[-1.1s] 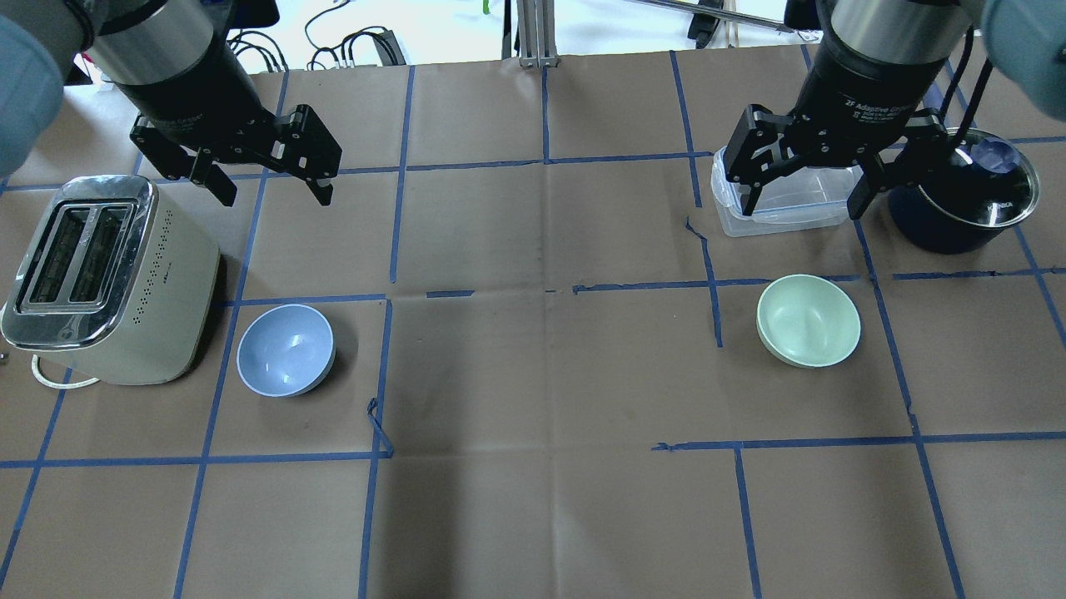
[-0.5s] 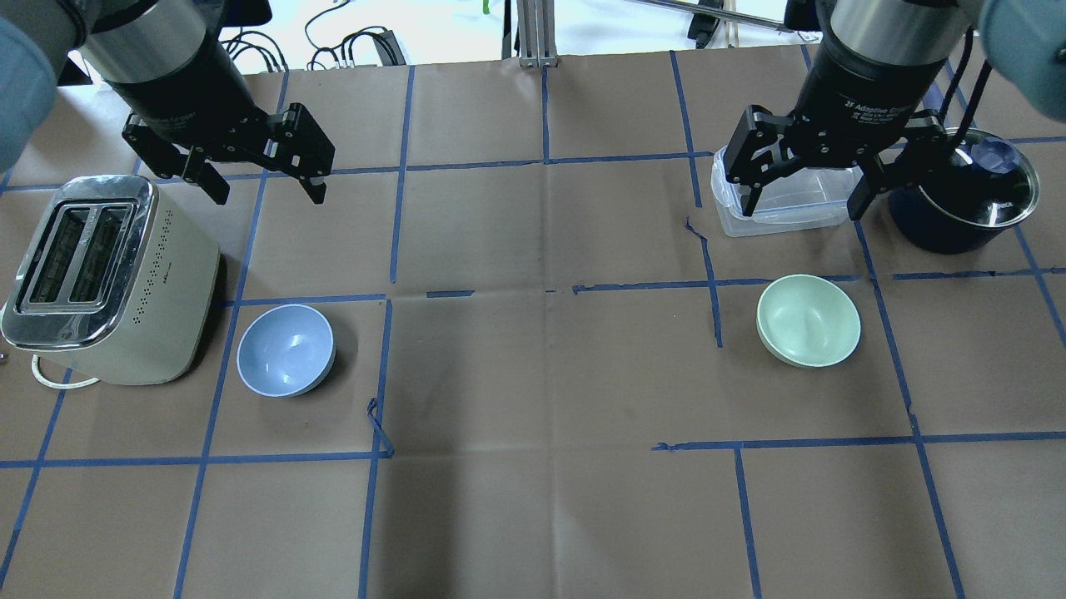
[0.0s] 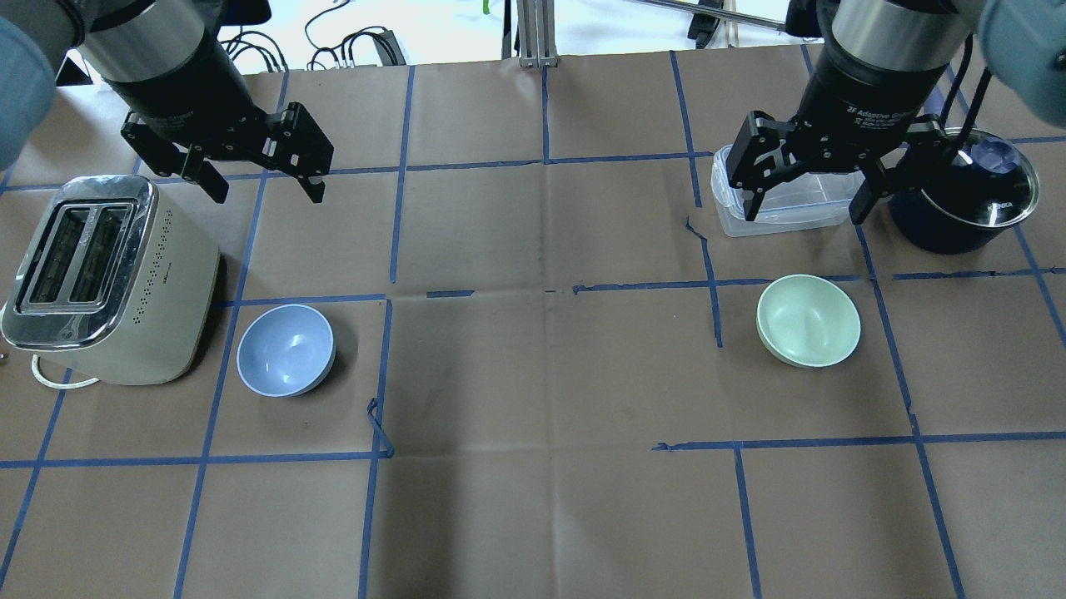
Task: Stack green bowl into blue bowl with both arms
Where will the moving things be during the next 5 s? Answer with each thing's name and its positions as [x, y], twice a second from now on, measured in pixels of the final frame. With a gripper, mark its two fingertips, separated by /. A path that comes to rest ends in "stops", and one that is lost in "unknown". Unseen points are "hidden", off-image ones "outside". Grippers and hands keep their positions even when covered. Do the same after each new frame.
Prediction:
blue bowl: [285, 349] [285, 349] [285, 349] [285, 349] [285, 349] [299, 329] [318, 302] [386, 272] [479, 252] [534, 271] [543, 283]
green bowl: [808, 321] [808, 321] [808, 321] [808, 321] [808, 321] [813, 313] [820, 302] [841, 265] [860, 215] [841, 180] [836, 182]
robot's left gripper: [228, 196]/[316, 196] [215, 230]/[299, 225] [248, 304]/[318, 301] [287, 348]/[347, 347] [305, 352]/[354, 351] [328, 349]/[335, 349] [344, 314]/[347, 314] [451, 257]/[453, 257] [555, 264]/[558, 265] [574, 287]/[578, 288] [562, 281]/[601, 289]
robot's right gripper: [754, 212]/[851, 216] [845, 205]/[939, 206] [922, 253]/[1006, 258] [878, 296]/[950, 299] [839, 316]/[903, 318] [837, 321]/[881, 321] [863, 309]/[866, 309] [899, 250]/[902, 250] [917, 183]/[921, 183] [897, 170]/[901, 170] [897, 172]/[900, 172]

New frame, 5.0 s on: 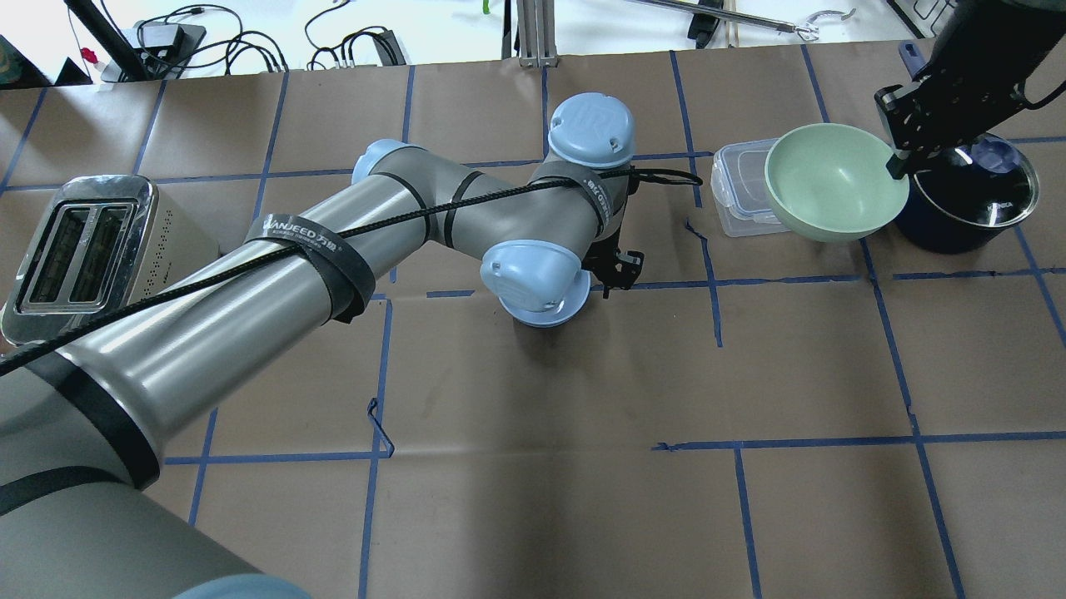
green bowl: [836, 181] [830, 187] [803, 197] [725, 202] [555, 219] [540, 248] [543, 266] [543, 270] stops
robot's left gripper: [563, 283]/[599, 291] [511, 246]/[579, 258] [372, 231]/[450, 239] [316, 205]/[397, 211] [302, 195]/[384, 201] [300, 193]/[382, 199] [298, 202]/[380, 208] [294, 205]/[377, 211] stops
robot's right gripper: [897, 172]/[900, 172] [891, 175]/[894, 175] [864, 193]/[867, 193] [750, 199]/[753, 199] [613, 220]/[616, 220] [591, 246]/[594, 246] [593, 263]/[596, 264] [583, 266]/[605, 267] [585, 222]/[651, 229] [665, 225]/[750, 231] [715, 239]/[811, 245]

